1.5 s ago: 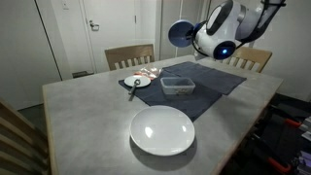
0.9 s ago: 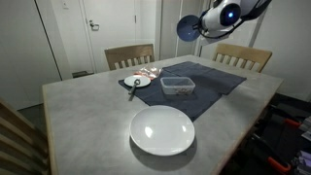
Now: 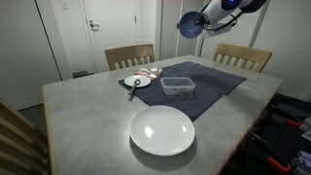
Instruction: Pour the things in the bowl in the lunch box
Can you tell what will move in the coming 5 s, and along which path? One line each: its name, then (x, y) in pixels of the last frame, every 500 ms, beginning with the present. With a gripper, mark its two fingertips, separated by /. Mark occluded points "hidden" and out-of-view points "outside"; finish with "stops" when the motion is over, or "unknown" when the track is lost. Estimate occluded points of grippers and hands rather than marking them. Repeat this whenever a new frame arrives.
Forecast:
blue bowl: (191, 25) (189, 33) (187, 40) (186, 50) (187, 52) (190, 57) (192, 55) (196, 55) (199, 64) (199, 66) (200, 67)
gripper: (201, 23)/(200, 24) (196, 30)/(195, 30) (193, 35)/(192, 36) (191, 46)/(190, 47) (191, 48)/(191, 49) (195, 54)/(194, 54) (196, 51)/(196, 52) (201, 52)/(200, 53) (203, 62)/(202, 62) (202, 59)/(201, 61) (202, 52)/(199, 57)

